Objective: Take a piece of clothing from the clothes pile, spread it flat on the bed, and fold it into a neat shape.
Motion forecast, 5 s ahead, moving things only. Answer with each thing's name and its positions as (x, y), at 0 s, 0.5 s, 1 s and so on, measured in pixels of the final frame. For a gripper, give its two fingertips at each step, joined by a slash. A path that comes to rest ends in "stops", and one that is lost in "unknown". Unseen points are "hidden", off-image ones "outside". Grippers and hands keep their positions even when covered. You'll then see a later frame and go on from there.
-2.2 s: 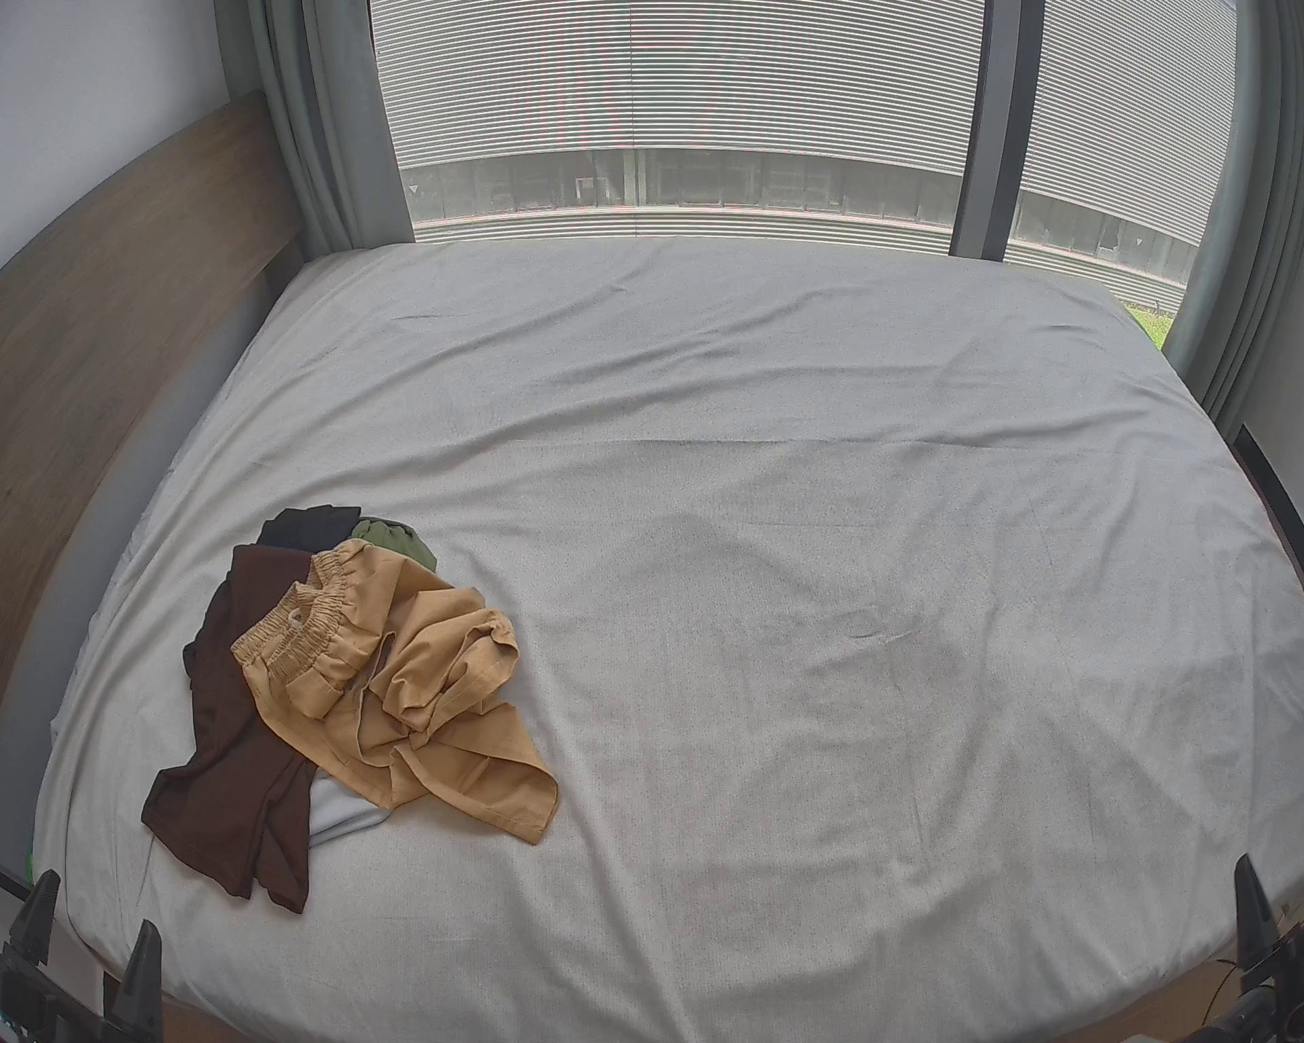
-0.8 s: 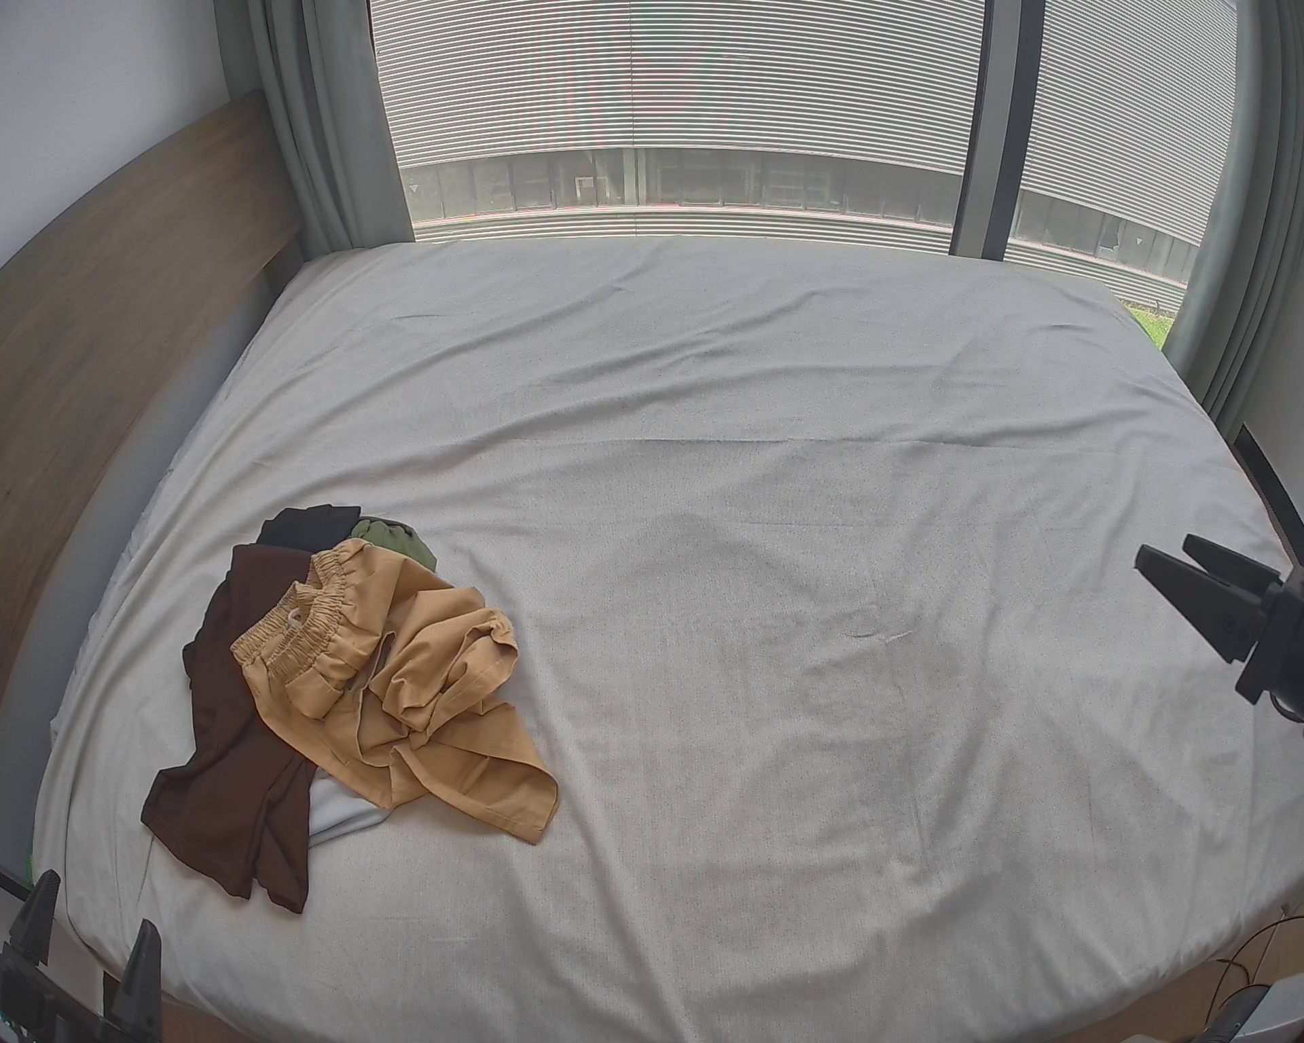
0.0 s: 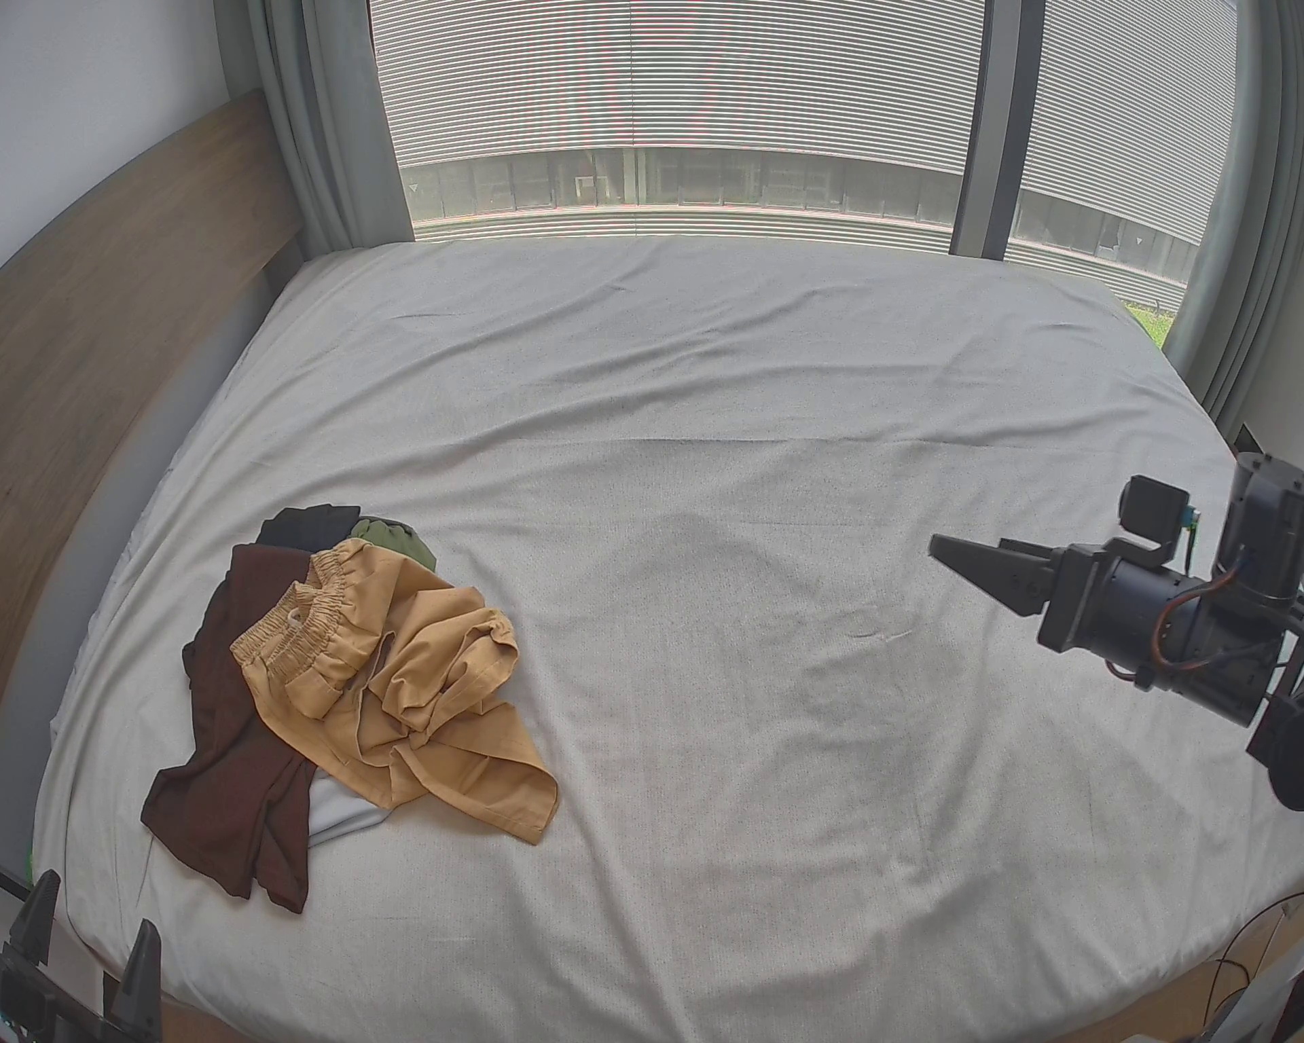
robot's right gripper: (940, 535)/(1007, 538) (777, 573)/(855, 578) (661, 647)/(746, 646) (613, 720)/(701, 712) (560, 743)/(647, 733) (518, 763)/(604, 760) (500, 791)/(585, 787) (480, 801)/(565, 801) (459, 796)/(544, 800) (452, 794)/(539, 800) (497, 798)/(502, 798)

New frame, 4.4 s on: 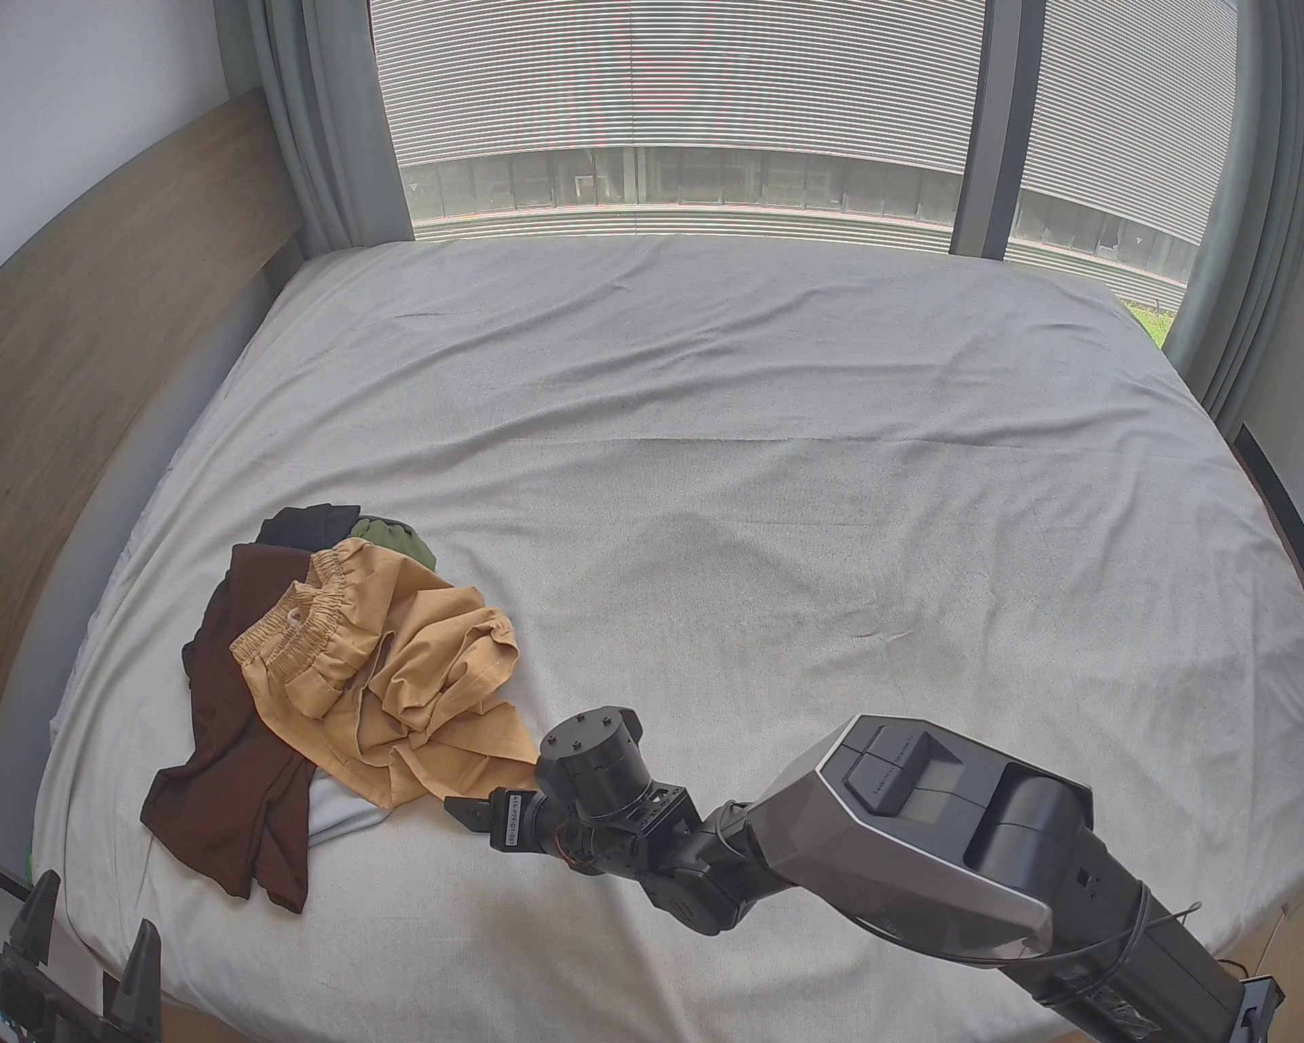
tan drawstring shorts: (399, 684) (400, 684) (401, 684) (410, 691) (426, 707) (456, 724) (485, 740) (528, 756) (570, 770) (605, 781) (631, 787)
robot's right gripper: (452, 794)/(538, 799) (491, 797)/(506, 798) (518, 805)/(522, 805) (563, 815)/(568, 815) (612, 848)/(616, 849) (671, 850)/(675, 850) (737, 841)/(741, 841) (786, 833)/(790, 833) (832, 827)/(837, 827) (875, 827)/(879, 827) (903, 835)/(906, 835)

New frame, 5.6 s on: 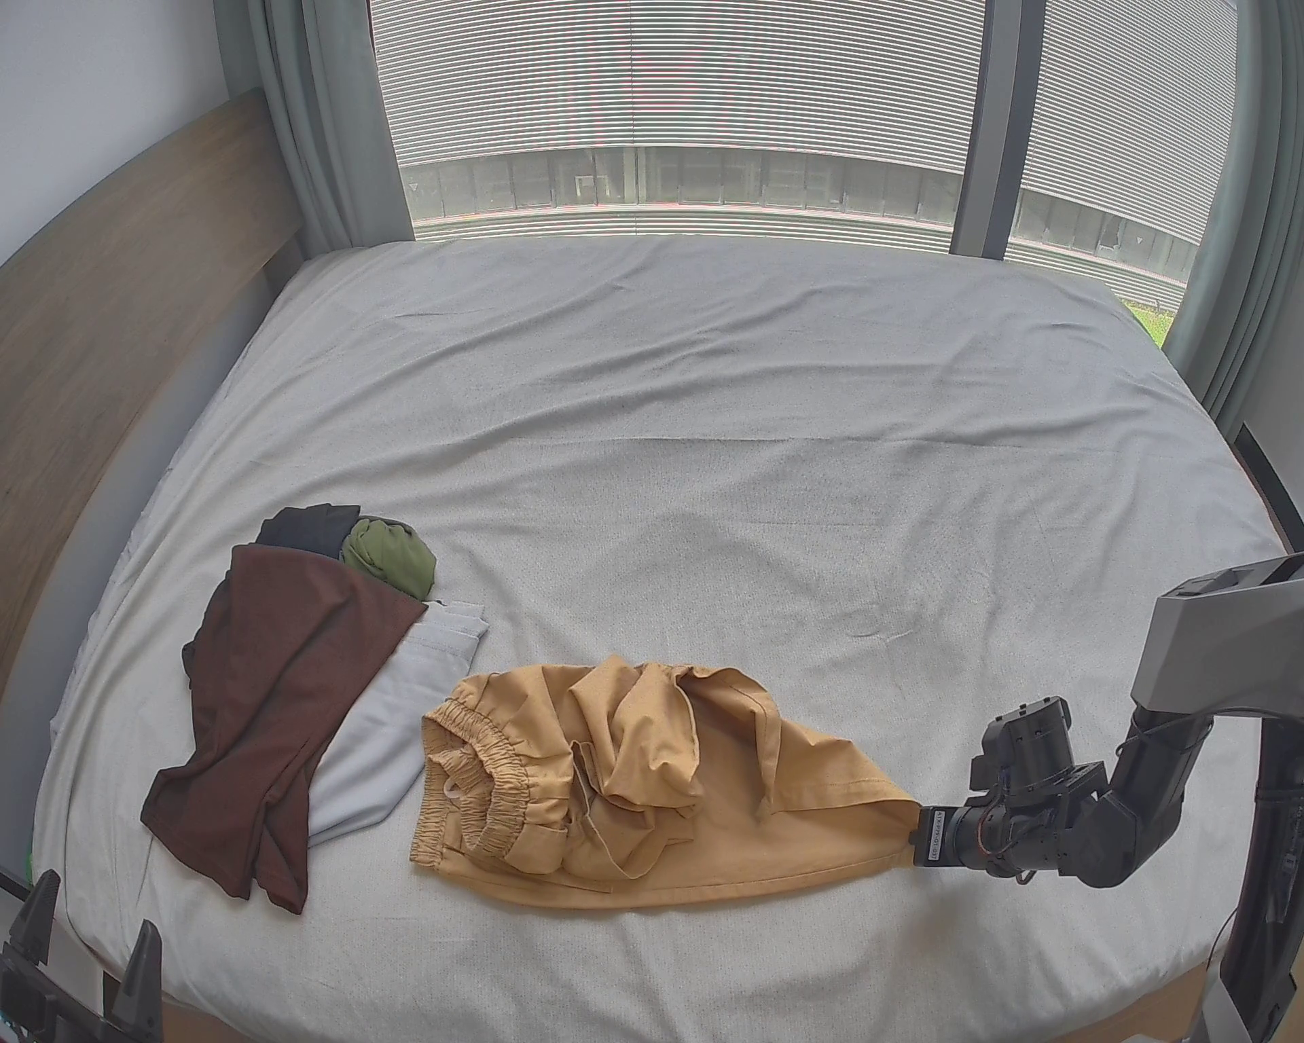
tan drawstring shorts: (648, 790) (660, 793) (665, 796) (669, 799) stops
robot's left gripper: (55, 871)/(147, 922) (55, 871)/(147, 922) (56, 871)/(147, 922) (56, 871)/(147, 922) (56, 872)/(147, 922) (57, 871)/(149, 924) outside/(67, 866) (66, 628)/(100, 701) (279, 580)/(355, 609) (377, 670)/(452, 683) (412, 721)/(484, 724)
robot's right gripper: (916, 832)/(919, 832) (926, 838)/(929, 838) (929, 842)/(933, 842) (937, 845)/(941, 845) (897, 799)/(963, 799) (862, 738)/(937, 726) (787, 653)/(858, 635) (794, 637)/(852, 614) (788, 672)/(846, 645) (785, 684)/(844, 659) (783, 688)/(842, 663)

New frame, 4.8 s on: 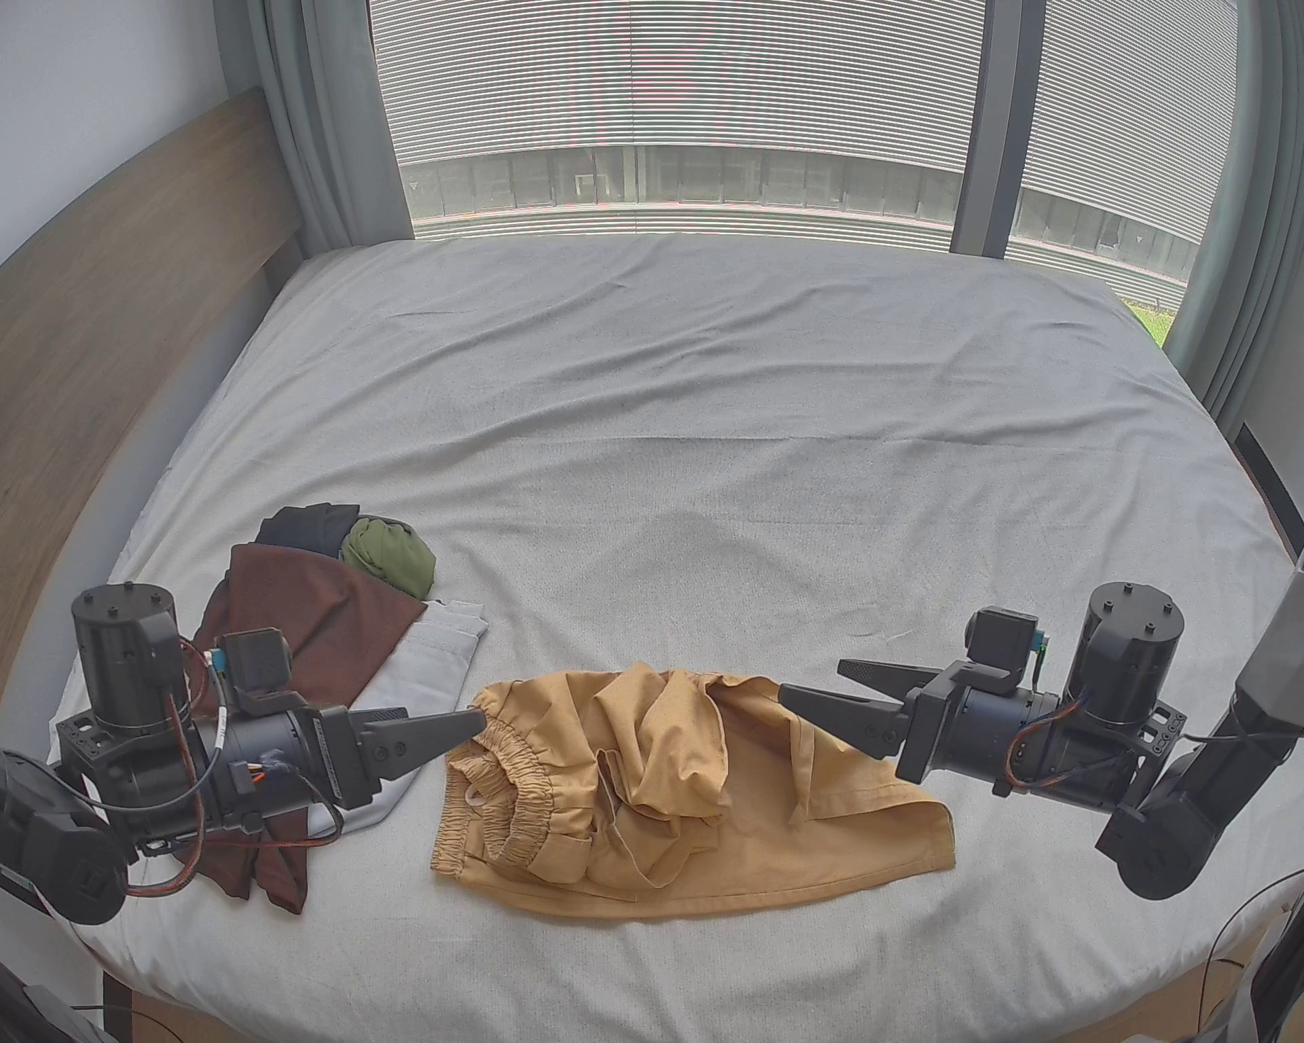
robot's left gripper: (403, 709)/(477, 714) (422, 733)/(493, 734) (457, 747)/(524, 749) (488, 796)/(553, 798) (514, 807)/(580, 812) (543, 820)/(610, 827) (564, 820)/(587, 822) (545, 782)/(549, 782) (512, 744)/(516, 743) stops
robot's right gripper: (785, 686)/(844, 661) (782, 684)/(841, 659) (779, 693)/(839, 667) (778, 694)/(838, 669) (777, 696)/(837, 670) (777, 695)/(837, 670) (777, 696)/(837, 671) (731, 744)/(794, 710) (646, 822)/(715, 788) (587, 824)/(662, 797) (557, 822)/(633, 804)

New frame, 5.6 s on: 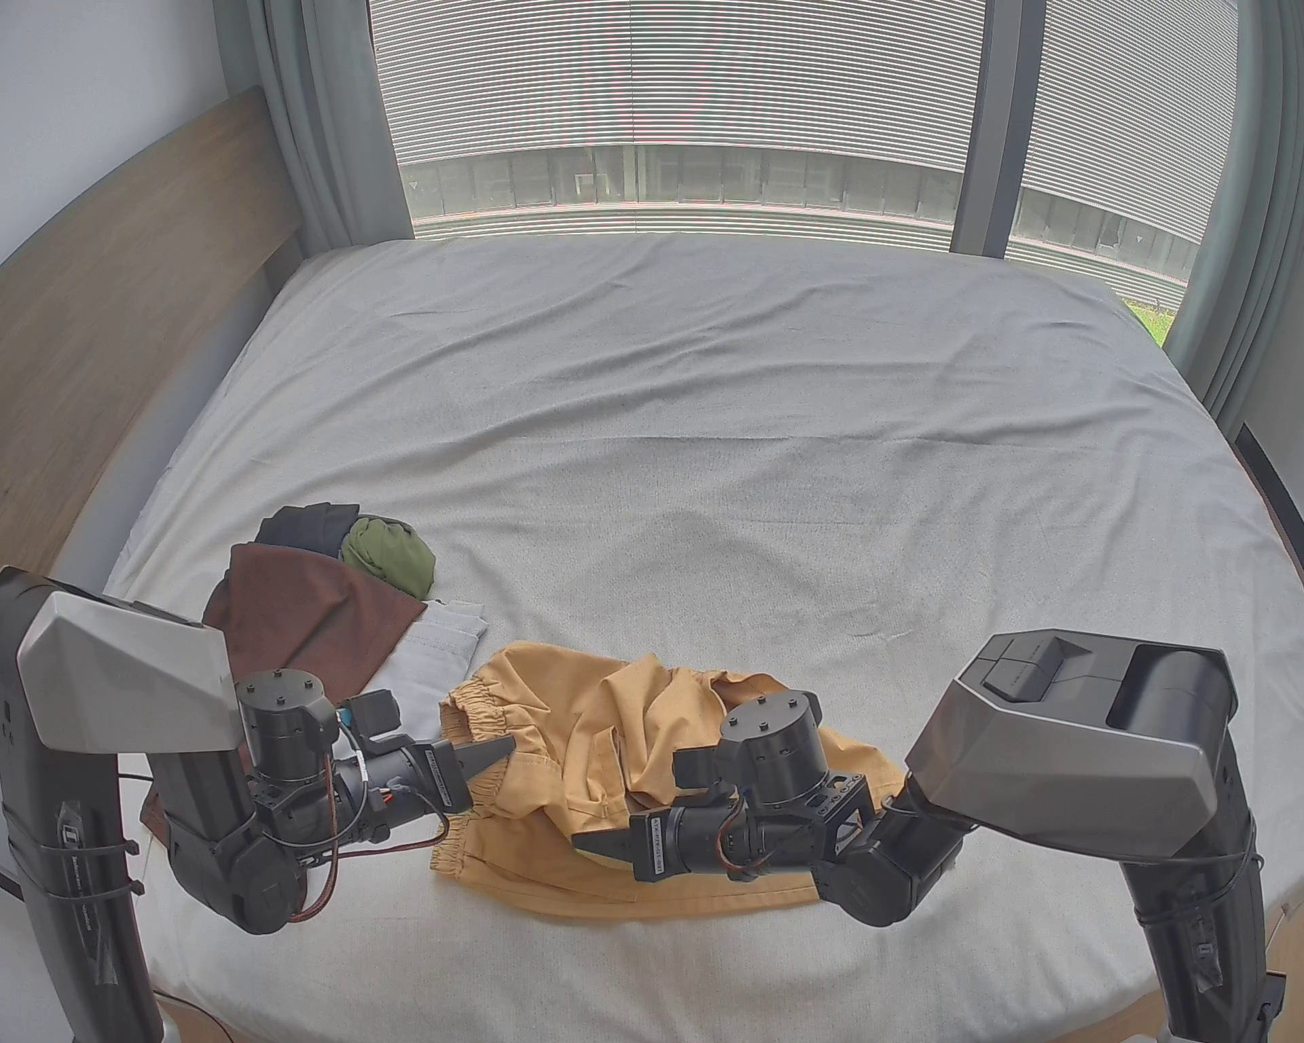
robot's left gripper: (507, 739)/(511, 739) (509, 745)/(513, 744) (511, 753)/(515, 752) (511, 755)/(515, 755) (511, 756)/(515, 755) stops
robot's right gripper: (573, 833)/(614, 824) (616, 807)/(619, 807) (752, 707)/(755, 707) (828, 709)/(830, 710) (843, 727)/(845, 727) (818, 748)/(851, 748) (816, 749)/(846, 744) (778, 752)/(806, 740) (744, 754)/(772, 736) (736, 752)/(764, 732) (751, 734)/(753, 733)

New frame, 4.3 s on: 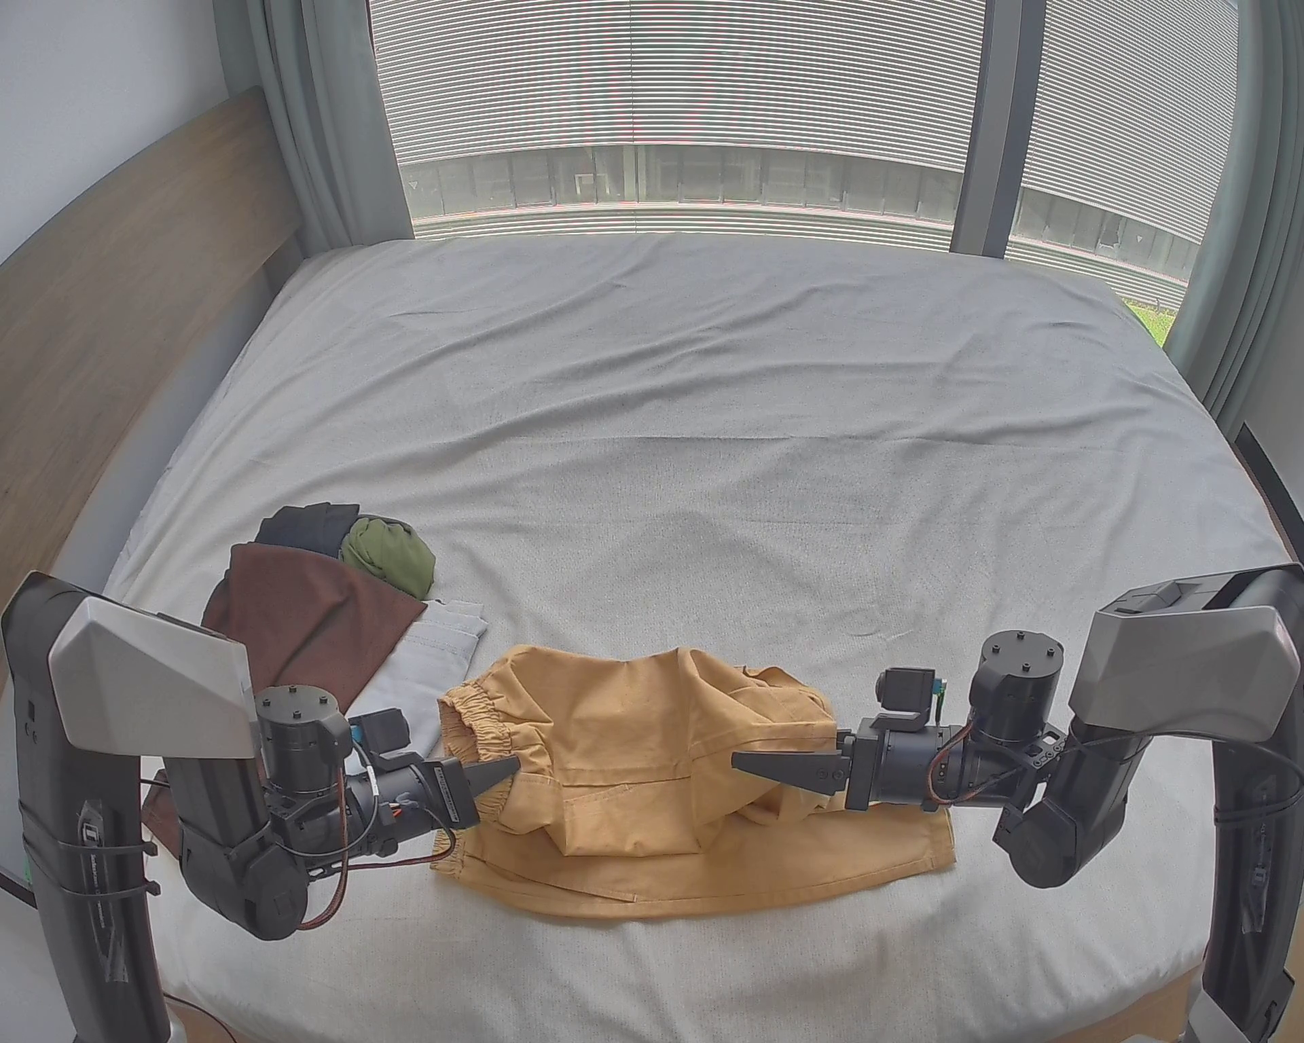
tan drawstring shorts: (672, 786) (672, 786) (670, 782) (668, 778) (668, 770) (670, 760) (671, 748) (674, 739) (680, 728) (685, 720) (689, 715)
robot's left gripper: (512, 760)/(515, 760) (512, 764)/(516, 764) (512, 762)/(515, 762) (480, 696)/(484, 695) (467, 662)/(470, 661) (463, 650)/(467, 649) (441, 623)/(444, 622) (433, 618)/(436, 617) stops
robot's right gripper: (736, 753)/(764, 734) (750, 739)/(754, 736) (753, 725)/(755, 724) (774, 681)/(775, 680) (801, 649)/(802, 648) (836, 613)/(837, 613) (866, 588)/(867, 588) (891, 567)/(892, 567) (923, 536)/(924, 537) (941, 519)/(941, 519) (952, 504)/(953, 505)

